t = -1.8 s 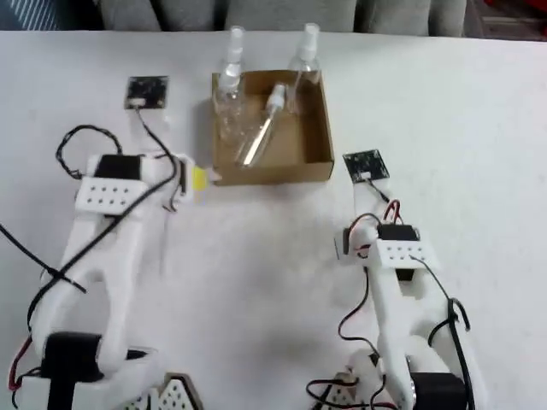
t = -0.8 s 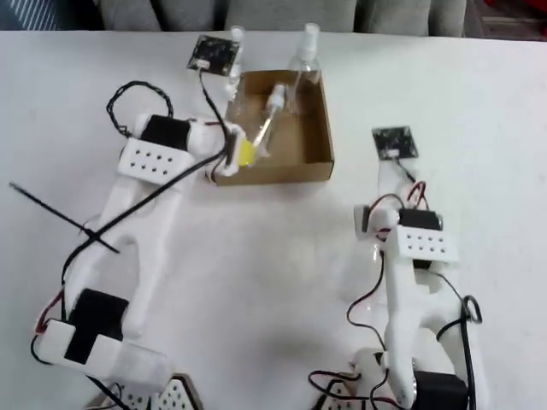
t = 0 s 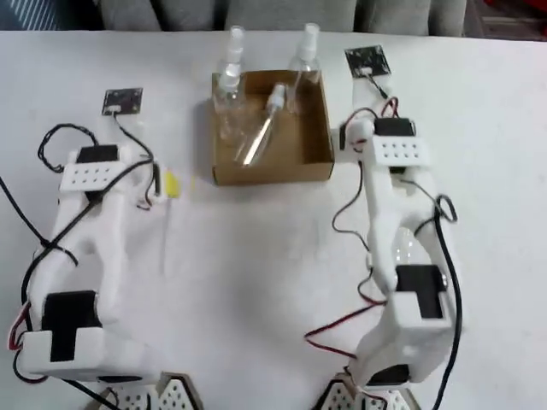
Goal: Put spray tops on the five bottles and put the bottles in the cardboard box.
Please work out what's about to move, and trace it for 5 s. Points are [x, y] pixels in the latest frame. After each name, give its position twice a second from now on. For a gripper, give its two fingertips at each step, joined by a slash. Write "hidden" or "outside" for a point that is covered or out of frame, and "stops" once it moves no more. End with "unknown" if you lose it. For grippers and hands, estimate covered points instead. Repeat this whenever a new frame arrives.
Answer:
cardboard box: [273, 128] [273, 128] [273, 128] [270, 130] [270, 133] [270, 139] [267, 158] [266, 173] stops
clear bottle with spray top: [232, 72] [232, 72] [232, 72] [233, 72] [234, 76] [234, 81] [231, 100] [230, 116] stops
clear bottle with spray top: [230, 105] [230, 105] [230, 105] [229, 104] [230, 107] [230, 114] [226, 135] [225, 151] stops
clear bottle with spray top: [304, 73] [304, 73] [304, 73] [305, 76] [306, 82] [307, 88] [305, 105] [304, 119] stops
clear plastic bottle: [256, 140] [256, 140] [256, 140] [254, 140] [257, 144] [257, 150] [255, 169] [254, 185] stops
white spray top with tube: [266, 120] [266, 120] [266, 120] [265, 122] [268, 125] [267, 132] [265, 149] [263, 164] stops
left gripper: [150, 186]/[192, 184] [150, 184]/[191, 182] [150, 183]/[191, 181] [150, 182]/[191, 181] [150, 181]/[191, 179] [150, 181]/[191, 179] [150, 181]/[191, 179] [150, 181]/[191, 179] [150, 181]/[191, 180] [151, 183]/[192, 182] [164, 179]/[203, 181]
right gripper: [357, 143]/[332, 146] [342, 143]/[317, 149] [331, 152]/[308, 159] [326, 158]/[311, 166] [325, 163]/[312, 169] [324, 168]/[312, 174] [323, 187]/[310, 193] [323, 201]/[311, 207] [332, 204]/[319, 209] [377, 227]/[360, 227] [410, 248]/[392, 245]

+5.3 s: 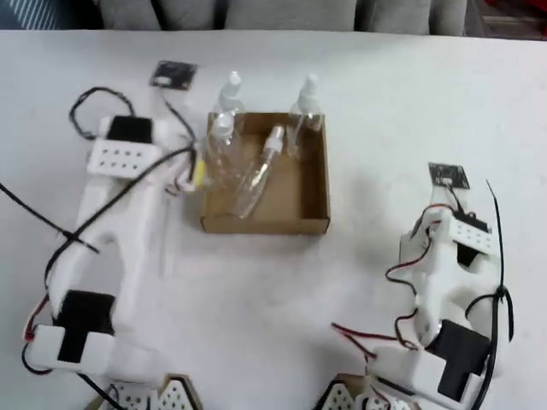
left gripper: [183, 172]/[220, 178] [239, 184]/[270, 200] [241, 186]/[288, 208] [240, 184]/[282, 203] [241, 188]/[279, 206] [242, 191]/[276, 210] [244, 188]/[272, 207] [244, 187]/[269, 207] [244, 188]/[270, 207] [246, 184]/[272, 203] [246, 184]/[273, 202]

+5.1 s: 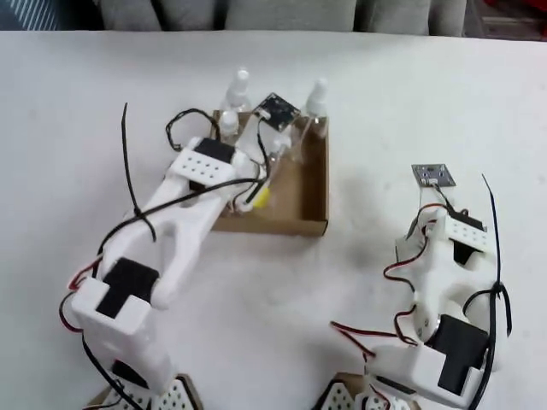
clear plastic bottle: [255, 183] [255, 183] [256, 180] [258, 177] [261, 170] [264, 162] [265, 160] [264, 162] [260, 170] [251, 184] [237, 195]
white spray top with tube: [266, 167] [266, 167] [267, 164] [269, 159] [271, 148] [274, 138] [275, 135] [276, 134] [276, 134] [276, 134] [271, 139]
left gripper: [246, 184]/[273, 202] [246, 184]/[273, 202] [248, 185]/[276, 202] [249, 185]/[279, 200] [249, 182]/[280, 193] [250, 179]/[281, 188] [249, 178]/[281, 188] [246, 178]/[280, 189] [241, 186]/[276, 198] [231, 200]/[269, 214] [218, 212]/[257, 227]

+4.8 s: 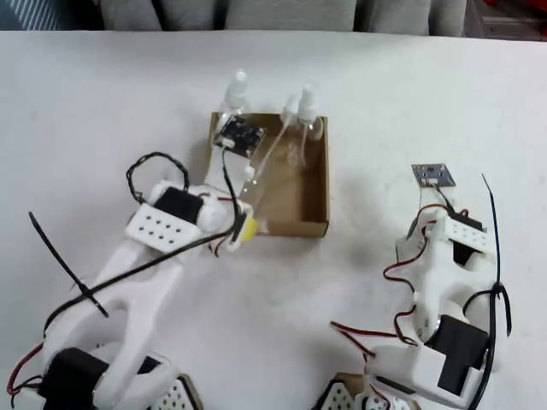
clear plastic bottle: [244, 196] [227, 195] [209, 194] [186, 193] [144, 193] [134, 202] [131, 209] hidden [114, 217] stops
white spray top with tube: [275, 134] [265, 148] [254, 161] [246, 172] stops
left gripper: [225, 211]/[264, 227] [208, 213]/[246, 227] [191, 215]/[229, 227] [169, 216]/[206, 224] [128, 212]/[165, 212] [121, 212]/[167, 210] [123, 209]/[184, 206] [145, 200]/[212, 201] [219, 191]/[278, 206] [240, 185]/[289, 203] [240, 182]/[280, 198]

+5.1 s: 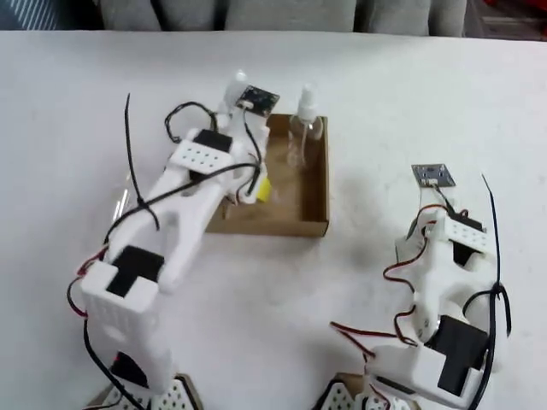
left gripper: [240, 181]/[278, 196] [243, 179]/[271, 191] [247, 176]/[263, 185] [250, 172]/[261, 178] [254, 164]/[264, 170] [254, 153]/[265, 159] [250, 145]/[262, 150] [171, 161]/[184, 162] [104, 193]/[117, 192] [92, 218]/[105, 216] [170, 243]/[182, 246]

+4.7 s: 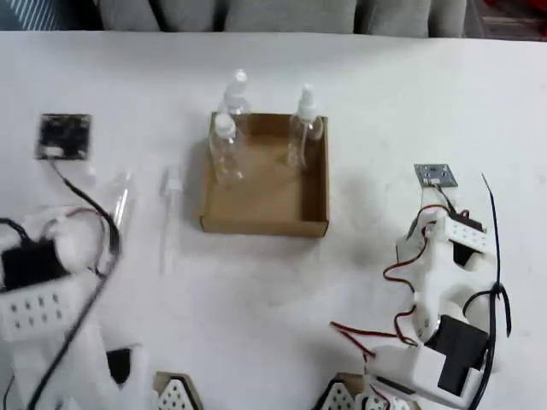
white spray top with tube: hidden hidden [241, 286] [240, 294] [240, 296] [240, 296] [240, 296] [243, 297] [252, 296] [276, 295] [308, 295]
left gripper: [100, 225]/[114, 223] [216, 256]/[227, 262] [243, 273]/[268, 284] [238, 280]/[278, 312] [204, 269]/[251, 296] [142, 251]/[200, 251] [139, 248]/[197, 244] [137, 246]/[195, 240] [137, 247]/[196, 240] [129, 244]/[188, 235] [109, 231]/[167, 221]
right gripper: [414, 261]/[397, 257] [414, 261]/[397, 257] [414, 261]/[397, 257] [414, 261]/[397, 257] [414, 261]/[397, 257] [373, 265]/[353, 265] [306, 264]/[282, 271] [264, 266]/[241, 277] [263, 270]/[248, 279] [279, 269]/[268, 276] [309, 269]/[297, 274]

